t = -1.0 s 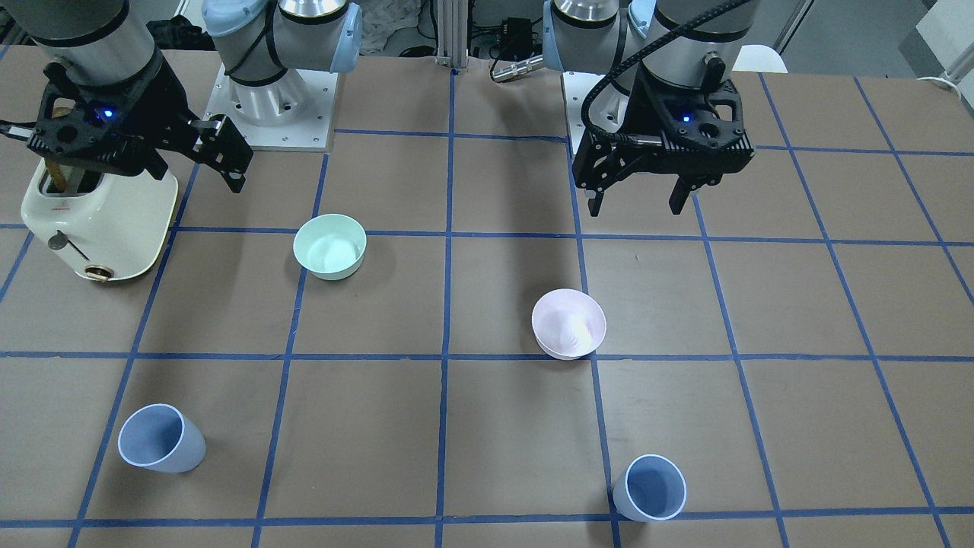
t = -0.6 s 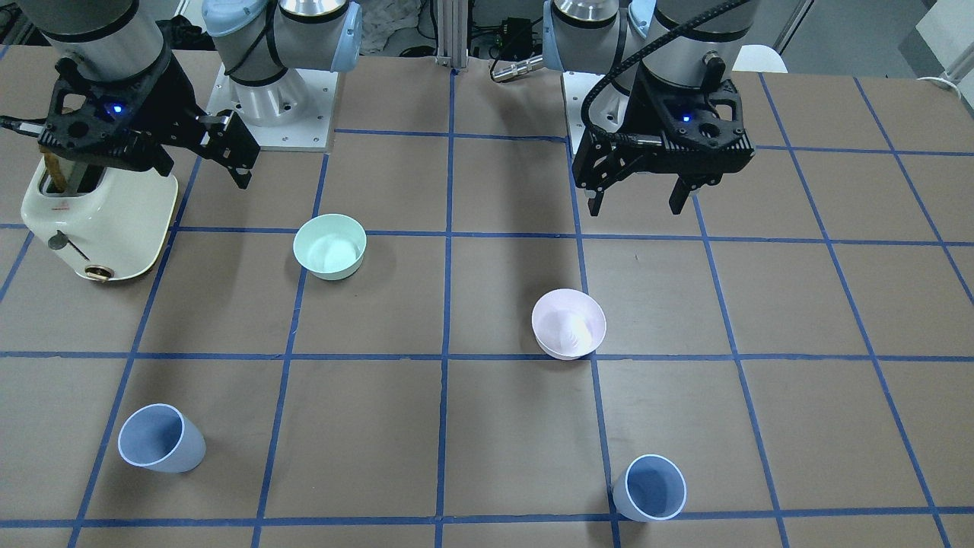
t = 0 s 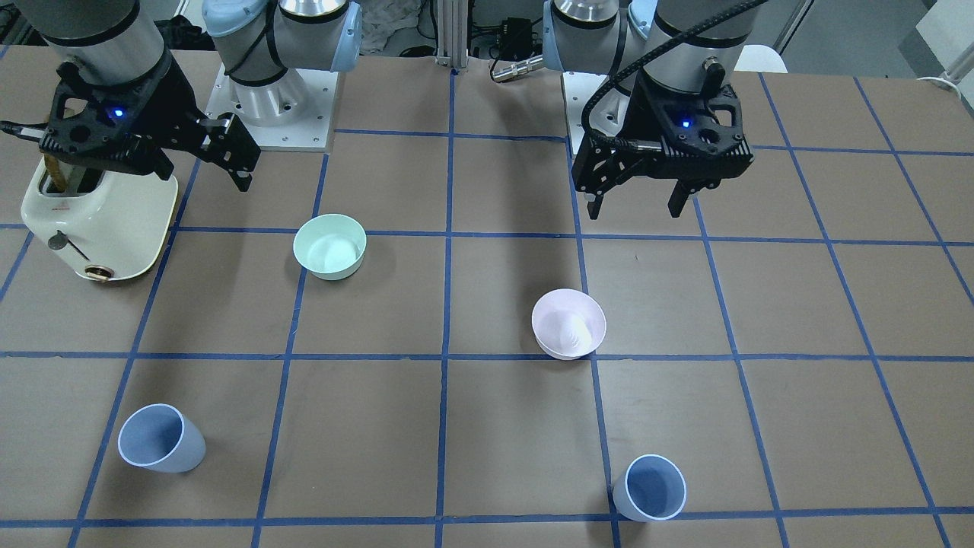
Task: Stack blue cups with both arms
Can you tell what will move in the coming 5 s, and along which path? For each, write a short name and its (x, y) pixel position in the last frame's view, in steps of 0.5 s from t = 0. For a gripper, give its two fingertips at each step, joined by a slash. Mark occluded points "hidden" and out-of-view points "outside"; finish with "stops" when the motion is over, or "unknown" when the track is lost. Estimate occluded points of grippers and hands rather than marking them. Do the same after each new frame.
blue cup: (161, 438) (161, 438) (161, 438) (161, 438) (161, 438) (161, 438) (162, 438) (162, 438) (163, 436) (165, 423) (171, 410)
blue cup: (650, 489) (650, 489) (650, 489) (650, 489) (650, 489) (650, 489) (643, 485) (635, 481) (602, 466) (462, 400) (451, 388)
robot's left gripper: (666, 215)/(593, 217) (672, 252)/(596, 253) (700, 416)/(623, 408) (693, 514)/(624, 503) (677, 511)/(616, 501) (680, 510)/(616, 500) (663, 497)/(601, 488) (627, 490)/(614, 488) (584, 456)/(581, 456) (436, 394)/(434, 394) (412, 372)/(410, 371)
robot's right gripper: (245, 187)/(174, 177) (244, 188)/(173, 177) (244, 191)/(173, 181) (203, 254)/(128, 242) (125, 372)/(47, 366) (141, 434)/(70, 429) (165, 428)/(100, 423) (171, 435)/(112, 430) (155, 428)/(150, 427) (146, 423)/(143, 422) (147, 410)/(143, 409)

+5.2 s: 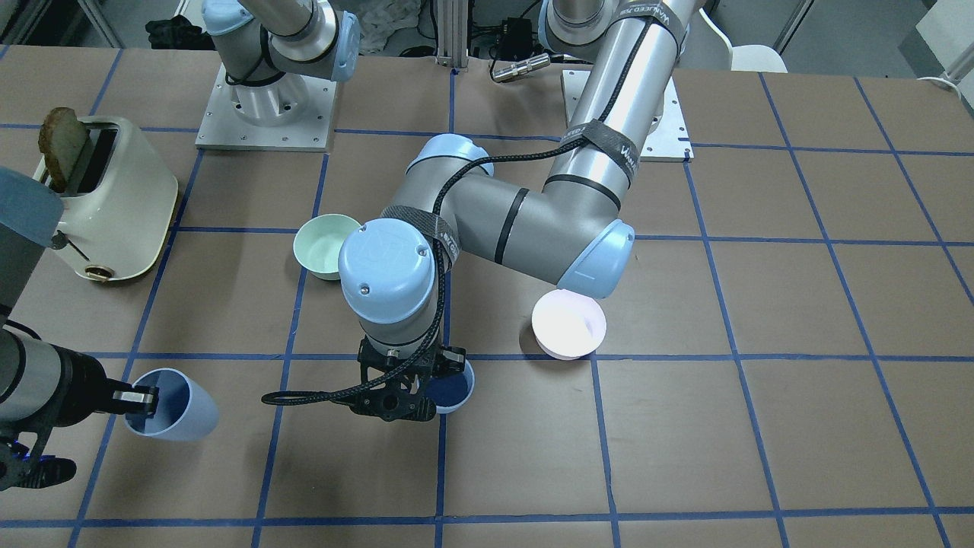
blue cup: (173, 405) (257, 379) (340, 352) (416, 330) (431, 339) (446, 348) (442, 358) (439, 368) stops
robot's left gripper: (420, 377)/(413, 376) (450, 380)/(400, 380) (531, 273)/(450, 279) (596, 195)/(522, 207) (628, 221)/(555, 223) (641, 227)/(566, 222) (659, 197)/(584, 190) stops
robot's right gripper: (154, 405)/(151, 405) (187, 390)/(183, 389) (297, 356)/(294, 356) (393, 327)/(390, 327) (415, 334)/(412, 333) (421, 344)/(418, 343) (418, 346)/(415, 345) (419, 348)/(410, 346) (397, 361)/(335, 347) (284, 309)/(211, 302) (253, 235)/(179, 226)

